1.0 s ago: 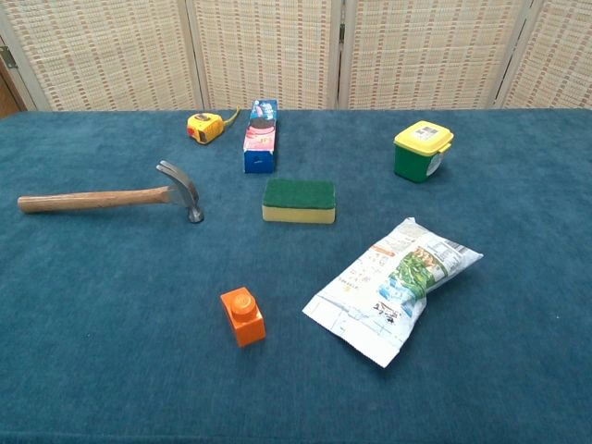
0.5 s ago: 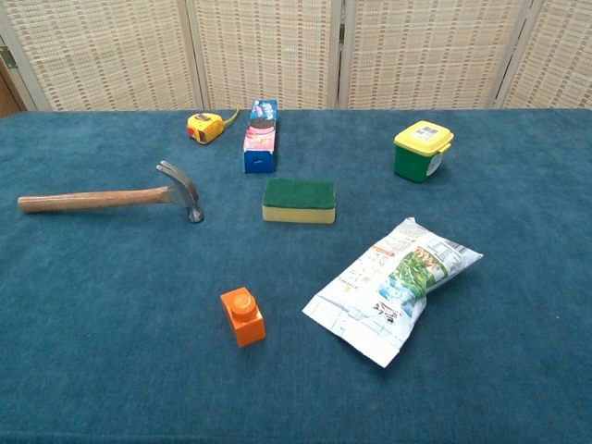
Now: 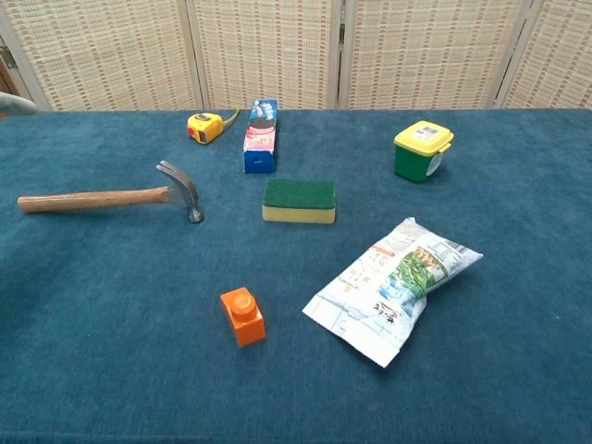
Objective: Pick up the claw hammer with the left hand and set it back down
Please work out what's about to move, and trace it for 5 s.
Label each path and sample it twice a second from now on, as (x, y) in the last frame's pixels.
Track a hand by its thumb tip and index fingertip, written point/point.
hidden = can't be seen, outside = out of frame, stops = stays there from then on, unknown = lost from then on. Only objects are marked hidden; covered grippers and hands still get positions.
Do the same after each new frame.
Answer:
claw hammer with wooden handle: (117, 196) (117, 196) (117, 196) (117, 196) (117, 196) (123, 190) (135, 176) (189, 134) (206, 128) (205, 140) (204, 152)
five-fingered robot hand: (0, 183)/(38, 110) (84, 203)/(120, 154) (110, 213)/(139, 173) (125, 215)/(145, 185) (132, 209)/(144, 189) (141, 196)/(150, 181) (159, 175)/(167, 160) (201, 136)/(211, 118) (221, 134)/(234, 117) (225, 146)/(238, 132) (226, 161)/(237, 147)

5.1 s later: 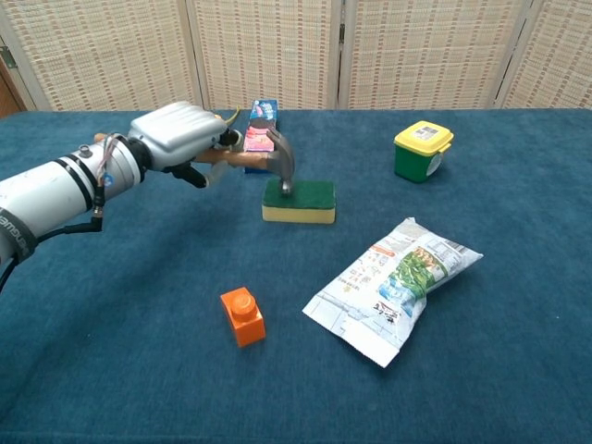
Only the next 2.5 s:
claw hammer with wooden handle: (204, 154) (198, 148) (192, 141) (135, 141) (107, 189) (105, 228)
five-fingered robot hand: (226, 164)/(237, 150) (222, 155)/(233, 141) (216, 145)/(228, 130) (159, 146)/(170, 131) (133, 166)/(148, 131) (126, 163)/(148, 96)

